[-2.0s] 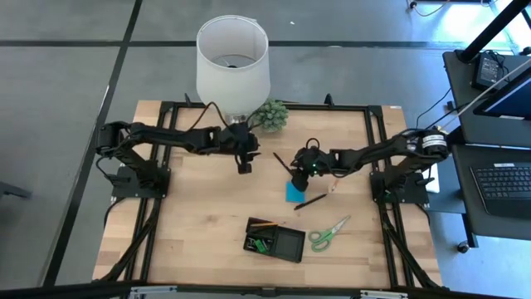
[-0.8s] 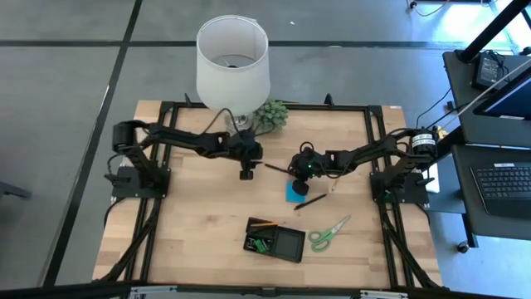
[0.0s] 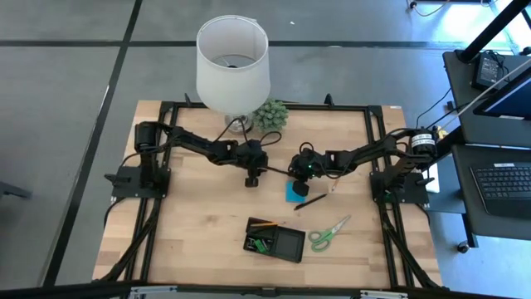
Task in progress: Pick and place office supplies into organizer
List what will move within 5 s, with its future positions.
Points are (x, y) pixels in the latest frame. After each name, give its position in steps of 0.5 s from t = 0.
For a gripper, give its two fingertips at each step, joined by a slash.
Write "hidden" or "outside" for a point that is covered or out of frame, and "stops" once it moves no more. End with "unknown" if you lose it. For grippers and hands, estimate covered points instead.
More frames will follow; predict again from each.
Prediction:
black pen: (280, 170) (279, 171) (280, 170) (282, 169) (283, 169) (286, 169) (286, 170) (286, 172) (285, 174) (284, 192) (277, 212)
robot's left gripper: (267, 166)/(267, 171) (267, 169)/(267, 170) (267, 169)/(267, 170) (270, 169)/(270, 170) (274, 169)/(274, 170) (278, 169)/(278, 170) (278, 168)/(278, 169) (278, 168)/(277, 170) (260, 166)/(261, 173) (243, 166)/(246, 171) (243, 169)/(246, 175)
robot's right gripper: (291, 177)/(292, 176) (288, 176)/(289, 173) (288, 174)/(291, 165) (294, 174)/(297, 164) (300, 171)/(303, 162) (299, 171)/(303, 161) (300, 170)/(301, 166) (300, 171)/(301, 168) (295, 175)/(296, 172) (297, 185)/(296, 182) (293, 210)/(293, 206)

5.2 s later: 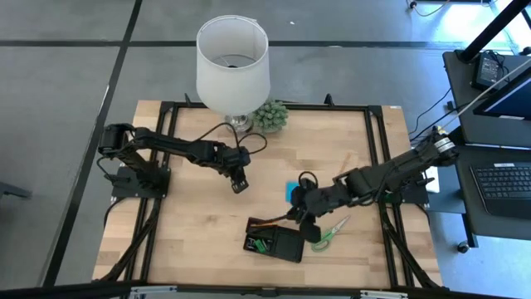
black pen: (273, 220) (272, 221) (267, 224) (265, 226) stops
black pen: hidden hidden hidden hidden hidden hidden (310, 202) (310, 202) (310, 202) (307, 196) (299, 193)
blue sticky note pad: (295, 192) (295, 192) (295, 192) (295, 192) (295, 192) (295, 192) (295, 192) (295, 192) (295, 192) (291, 187) (287, 182)
robot's left gripper: (242, 172)/(245, 178) (243, 176)/(245, 183) (242, 177)/(245, 183) (243, 177)/(245, 183) (243, 176)/(245, 183) (243, 176)/(245, 183) (243, 178)/(245, 185) (243, 178)/(245, 184) (244, 177)/(247, 183) (244, 177)/(247, 183) (259, 172)/(261, 180)
robot's right gripper: (288, 219)/(288, 215) (287, 221)/(287, 217) (284, 223)/(284, 220) (279, 226)/(279, 222) (278, 227)/(279, 220) (296, 218)/(294, 208) (320, 201)/(319, 193) (326, 202)/(325, 195) (325, 198)/(323, 191) (324, 198)/(324, 195) (319, 197)/(319, 196)

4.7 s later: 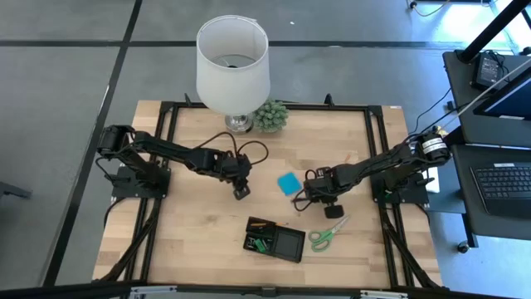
black pen: (305, 193) (295, 194) (288, 194) (283, 194) (281, 194) (279, 195) stops
robot's left gripper: (245, 175)/(248, 182) (265, 171)/(266, 178) (262, 178)/(263, 186) (268, 186)/(268, 195) (271, 188)/(271, 195) (271, 189)/(271, 194) (270, 192)/(270, 197) (271, 191)/(271, 196) (270, 195)/(270, 201) (270, 194)/(270, 199) (270, 196)/(270, 196)
robot's right gripper: (323, 197)/(323, 196) (310, 198)/(310, 197) (299, 200)/(299, 199) (298, 201)/(298, 199) (295, 201)/(295, 199) (292, 201)/(293, 199) (289, 200)/(290, 198) stops

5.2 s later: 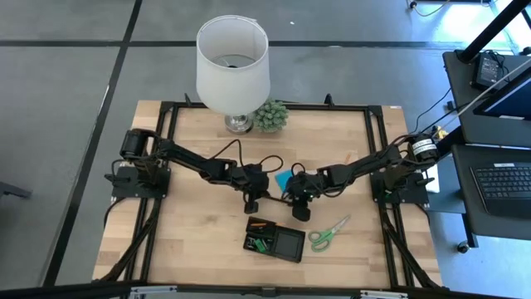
robot's left gripper: (270, 196)/(270, 196) (270, 194)/(270, 195) (268, 193)/(267, 197) (266, 192)/(265, 197) (265, 190)/(265, 195) (264, 189)/(263, 197) (256, 190)/(255, 199) (255, 192)/(255, 201) (252, 187)/(252, 196) stops

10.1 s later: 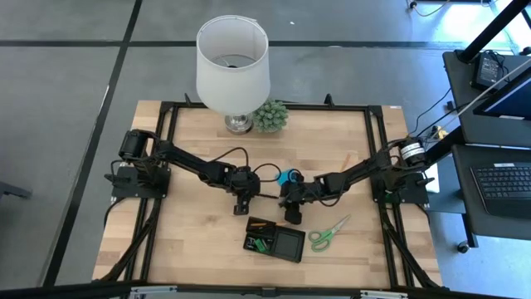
black pen: (264, 195) (265, 190) (265, 193) (257, 205) (258, 209) (262, 211) (268, 212) (269, 212) (267, 214) stops
robot's left gripper: (254, 196)/(254, 197) (257, 191)/(257, 192) (257, 187)/(256, 187) (248, 194)/(247, 194) (250, 196)/(250, 197) (263, 199)/(262, 199) (270, 199)/(269, 199) (272, 198)/(272, 198) (268, 202)/(267, 202) stops
robot's right gripper: (279, 205)/(280, 197) (291, 189)/(294, 178) (298, 189)/(301, 179) (297, 188)/(302, 179) (293, 188)/(300, 181) (279, 196)/(282, 188) (277, 211)/(276, 200) (265, 220)/(264, 208) (264, 219)/(264, 213) stops

